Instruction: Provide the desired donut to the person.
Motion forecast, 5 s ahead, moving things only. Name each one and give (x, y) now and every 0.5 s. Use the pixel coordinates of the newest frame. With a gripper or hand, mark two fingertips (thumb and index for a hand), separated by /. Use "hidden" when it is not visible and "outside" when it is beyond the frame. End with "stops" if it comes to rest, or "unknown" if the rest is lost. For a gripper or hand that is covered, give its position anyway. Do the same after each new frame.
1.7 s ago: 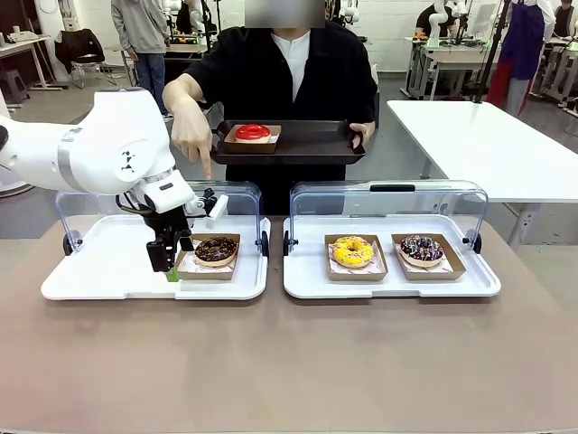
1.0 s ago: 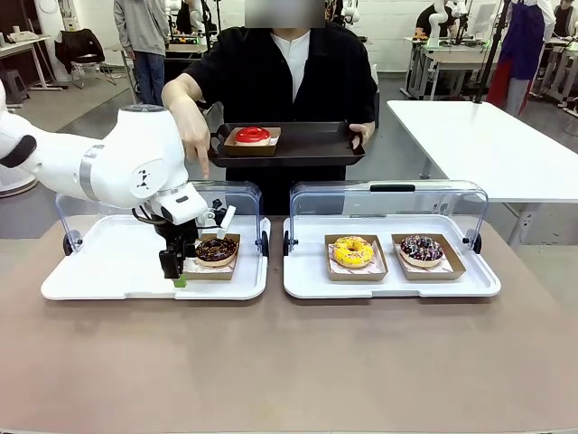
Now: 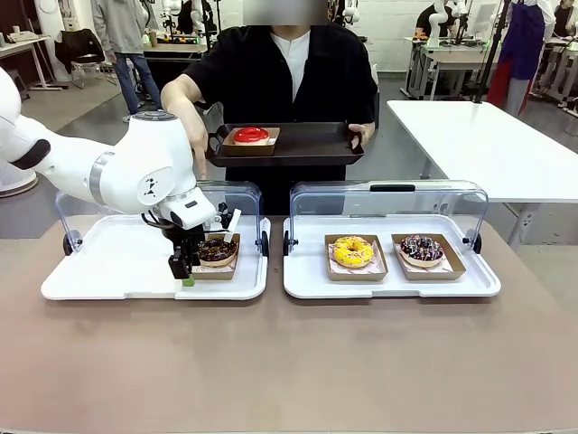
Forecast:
chocolate donut in cardboard box: (209, 256) (209, 255) (209, 255) (207, 222) (204, 181) (200, 139) (201, 131) (203, 131) (207, 132) (243, 125) (290, 137)
red donut in cardboard box: (250, 141) (250, 141) (251, 141) (250, 142) (248, 142) (247, 143) (237, 153) (225, 166) (222, 166) stops
black serving tray: (285, 145) (285, 145) (285, 145) (284, 145) (283, 146) (282, 147) (274, 156) (265, 168) (263, 169) stops
hand on the left: (202, 156)/(203, 179) (201, 156)/(202, 180) (202, 155)/(203, 178) (204, 151)/(205, 172) (206, 147)/(207, 164) (208, 143)/(209, 156) (197, 145)/(197, 161) (182, 149)/(181, 170) (178, 149)/(178, 170) (176, 149)/(178, 169) (174, 146)/(176, 166)
hand on the right: (349, 127)/(352, 147) (349, 127)/(352, 147) (349, 127)/(353, 147) (350, 127)/(353, 148) (350, 128)/(354, 148) (350, 128)/(354, 149) (350, 136)/(353, 158) (350, 145)/(352, 169) stops
robot's left gripper: (191, 282)/(195, 271) (193, 279)/(194, 275) (194, 275)/(194, 275) (176, 261)/(176, 261) (143, 213)/(143, 213) (174, 141)/(174, 141) (182, 141)/(182, 141) (182, 140)/(182, 140) (184, 140)/(184, 140) (225, 125)/(225, 125) (274, 143)/(275, 142)

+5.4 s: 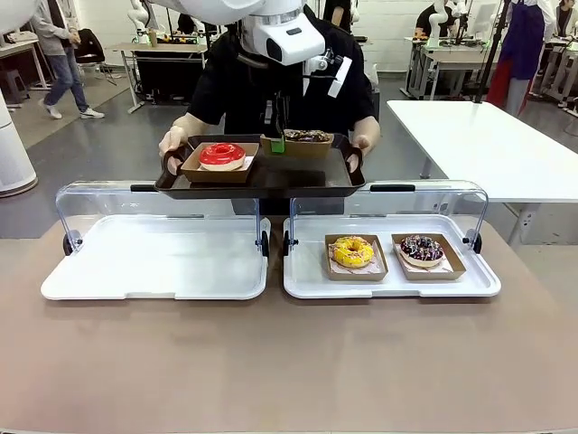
chocolate donut in cardboard box: (297, 144) (296, 160) (296, 161) (296, 160) (296, 159) (297, 158) (295, 158) (295, 160) (300, 159) (324, 146) (374, 128)
red donut in cardboard box: (220, 162) (219, 161) (219, 161) (219, 159) (219, 159) (219, 158) (217, 158) (217, 160) (222, 157) (256, 147) (328, 136)
black serving tray: (261, 165) (258, 165) (258, 164) (258, 163) (258, 163) (259, 161) (258, 162) (258, 163) (262, 161) (291, 151) (351, 136)
hand on the left: (175, 146)/(177, 165) (174, 145)/(175, 164) (174, 144)/(176, 164) (174, 144)/(176, 163) (174, 143)/(176, 162) (175, 142)/(177, 161) (173, 143)/(174, 161) (172, 144)/(173, 163) (179, 141)/(179, 161) (220, 134)/(218, 154) (297, 132)/(301, 149)
hand on the right: (354, 144)/(350, 166) (352, 142)/(349, 165) (352, 142)/(349, 165) (348, 138)/(348, 163) (348, 137)/(348, 162) (348, 136)/(348, 160) (346, 136)/(346, 161) (346, 138)/(346, 163) (348, 138)/(348, 162) (361, 128)/(360, 149) (389, 108)/(387, 122)
robot's left gripper: (280, 150)/(280, 150) (280, 169)/(281, 169) (279, 180)/(284, 160) (281, 179)/(286, 155) (280, 175)/(285, 151) (253, 148)/(264, 130) (137, 128)/(163, 110) (100, 158)/(120, 133) stops

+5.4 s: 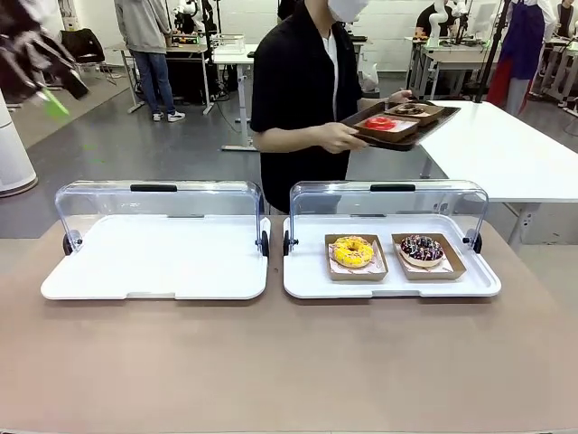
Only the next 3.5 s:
chocolate donut in cardboard box: (415, 113) (444, 125) (462, 130) (475, 135) (486, 139) stops
red donut in cardboard box: (386, 128) (445, 142) (475, 146) (489, 151) (499, 155) stops
black serving tray: (398, 125) (443, 137) (468, 142) (480, 146) (490, 150) stops
hand on the left: (359, 131)/(367, 145) (439, 148)/(441, 159) (478, 155)/(481, 163) (495, 160)/(499, 170) (508, 165)/(512, 176) stops
hand on the right: (411, 92)/(408, 101) (419, 109)/(418, 117) (435, 118)/(431, 124) (450, 123)/(446, 129) (462, 127)/(458, 133) stops
robot's left gripper: (64, 120)/(86, 100) outside/(8, 85) outside outside/(2, 116) stops

